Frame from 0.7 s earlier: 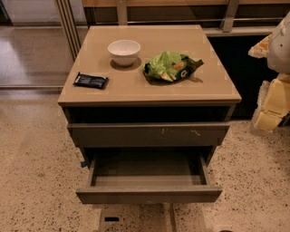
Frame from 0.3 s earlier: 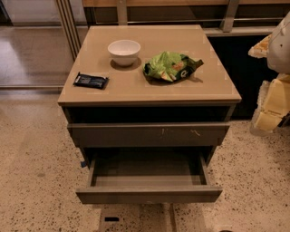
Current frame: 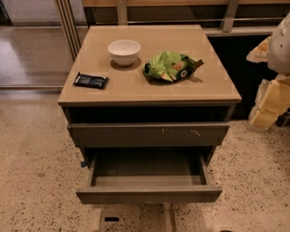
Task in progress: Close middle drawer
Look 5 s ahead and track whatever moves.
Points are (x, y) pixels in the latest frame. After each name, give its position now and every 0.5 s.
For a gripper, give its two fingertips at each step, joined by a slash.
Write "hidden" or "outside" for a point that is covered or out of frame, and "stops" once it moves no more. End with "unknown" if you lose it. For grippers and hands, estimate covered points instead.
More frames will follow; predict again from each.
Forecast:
robot gripper: (247, 58)/(251, 129) (231, 104)/(232, 134) (219, 136)/(219, 146) (212, 153)/(213, 157) (209, 161)/(210, 165) (194, 187)/(195, 191) (187, 200)/(188, 203) (184, 203)/(185, 206) (181, 199)/(182, 203) (179, 196)/(179, 200) (179, 196)/(179, 200)

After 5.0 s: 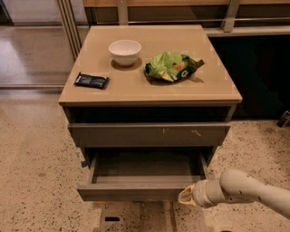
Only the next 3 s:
grey wooden drawer: (149, 175) (149, 174) (149, 172) (149, 168) (149, 164) (149, 161) (149, 158)
robot gripper: (179, 196)/(179, 200) (178, 194)/(178, 198) (178, 190)/(178, 193) (178, 184)/(178, 187) (177, 179)/(177, 182) (176, 174)/(176, 177) (175, 169)/(175, 173)

